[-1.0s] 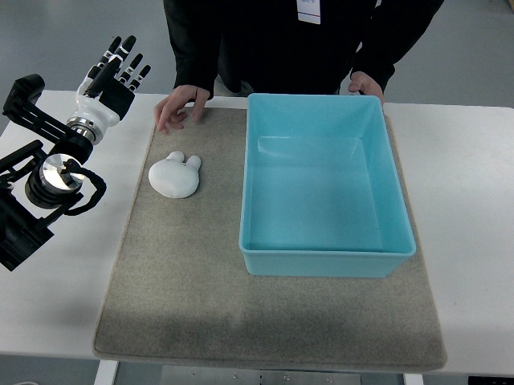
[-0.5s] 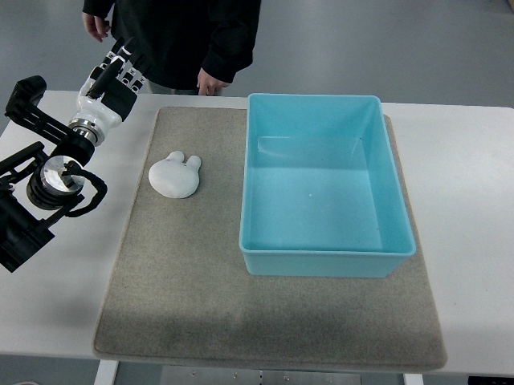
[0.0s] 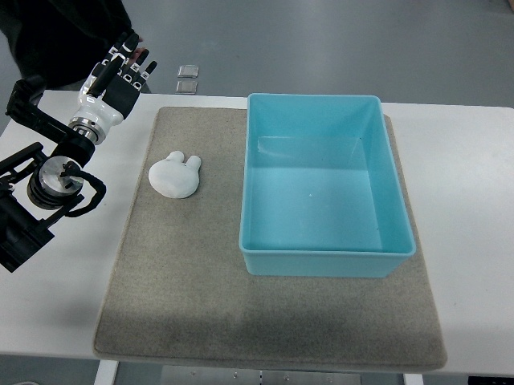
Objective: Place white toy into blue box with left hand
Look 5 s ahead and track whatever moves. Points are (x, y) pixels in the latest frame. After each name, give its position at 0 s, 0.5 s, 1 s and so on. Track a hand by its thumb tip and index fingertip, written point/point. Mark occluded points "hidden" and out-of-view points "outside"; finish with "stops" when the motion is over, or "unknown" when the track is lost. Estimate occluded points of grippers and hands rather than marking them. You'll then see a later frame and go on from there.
white plush bunny toy: (174, 176) (174, 176) (174, 176) (174, 176) (174, 176) (174, 176) (174, 176) (174, 176) (173, 176) (175, 147) (208, 108)
left robot hand: (136, 35)/(125, 34) (138, 38)/(127, 32) (141, 41)/(129, 30) (146, 66)/(139, 42) (156, 125)/(163, 74) (160, 180)/(183, 108) (147, 201)/(184, 141) (152, 203)/(185, 159) (160, 191)/(179, 167) (166, 152)/(179, 132) (199, 116)/(214, 92)

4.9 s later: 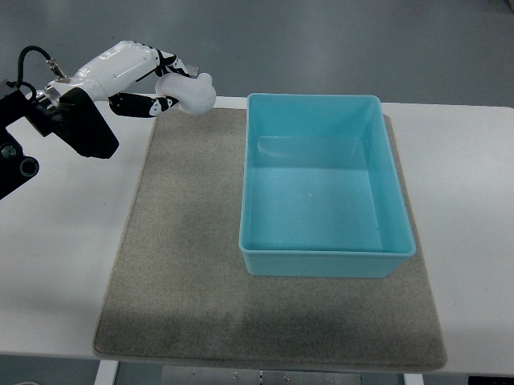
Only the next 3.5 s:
white plush bunny toy: (186, 92) (274, 154) (305, 190) (300, 204) (312, 208) (322, 210) stops
left robot hand: (177, 101)/(191, 76) (261, 160)/(281, 139) (290, 192)/(325, 152) (269, 188)/(314, 124) (199, 106)/(204, 72) (139, 42)/(113, 34) (118, 33)/(96, 34) (111, 30)/(90, 34)

